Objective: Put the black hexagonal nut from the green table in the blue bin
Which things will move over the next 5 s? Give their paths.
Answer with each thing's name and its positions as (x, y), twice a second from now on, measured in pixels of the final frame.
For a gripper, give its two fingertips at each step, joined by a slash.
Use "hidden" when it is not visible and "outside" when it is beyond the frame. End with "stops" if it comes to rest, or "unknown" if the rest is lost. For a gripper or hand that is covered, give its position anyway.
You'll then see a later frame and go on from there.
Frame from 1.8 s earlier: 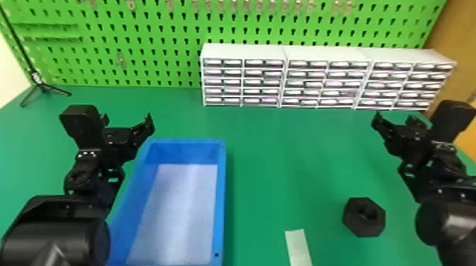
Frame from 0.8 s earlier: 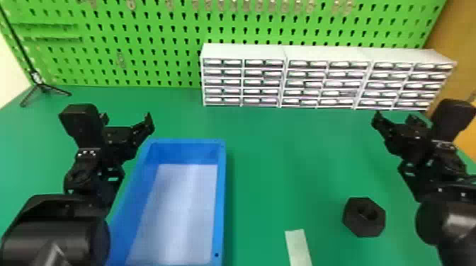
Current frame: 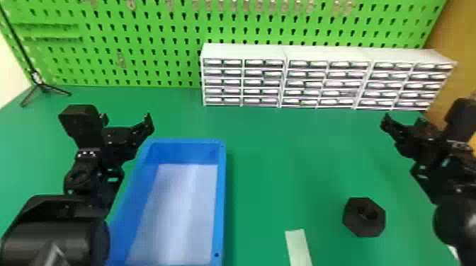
robot's right gripper: (387, 115)/(415, 120) (411, 135)/(440, 139) (423, 155)/(452, 154) (399, 167)/(424, 161) (405, 179)/(427, 169) (418, 194)/(436, 177) (407, 218)/(418, 198) (410, 228)/(419, 206) (408, 224)/(418, 203) (404, 225)/(414, 204) (403, 226)/(412, 204)

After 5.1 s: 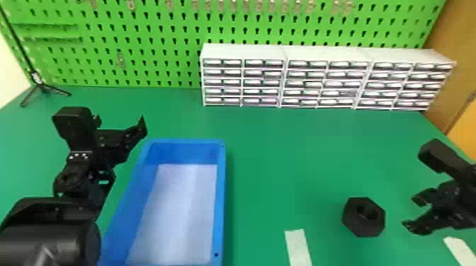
black hexagonal nut: (364, 217) (364, 217) (364, 217) (364, 217) (364, 217) (364, 217) (364, 216) (364, 215) (363, 199) (349, 179) (316, 153)
robot's right gripper: (403, 226)/(412, 204) (392, 213)/(402, 192) (373, 208)/(383, 186) (363, 207)/(373, 187) (363, 210)/(374, 190) (361, 211)/(372, 192) (361, 209)/(366, 200) (362, 208)/(365, 203) (364, 200)/(367, 195) (361, 169)/(365, 164) (333, 136)/(337, 132)

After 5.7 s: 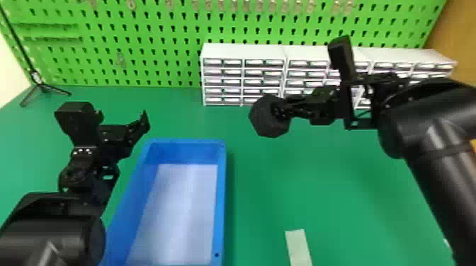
black hexagonal nut: (270, 116) (230, 139) (189, 163) (173, 179) (177, 183) (184, 183) stops
robot's right gripper: (272, 109)/(276, 105) (223, 115)/(227, 111) (182, 151)/(186, 145) (174, 170)/(179, 165) (177, 176)/(186, 163) (182, 181)/(200, 157) (183, 178)/(201, 155) (194, 161)/(213, 141) (226, 125)/(249, 111) (269, 108)/(296, 100) (297, 105)/(328, 101)

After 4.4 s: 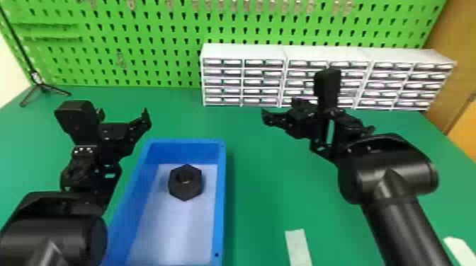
robot's right gripper: (261, 110)/(288, 101) (292, 105)/(323, 100) (304, 107)/(337, 107) (309, 111)/(342, 111) (311, 113)/(345, 113) (310, 114)/(343, 114) (309, 114)/(342, 113) (309, 111)/(343, 111) (312, 110)/(346, 110) (312, 113)/(345, 113) (311, 114)/(344, 114)

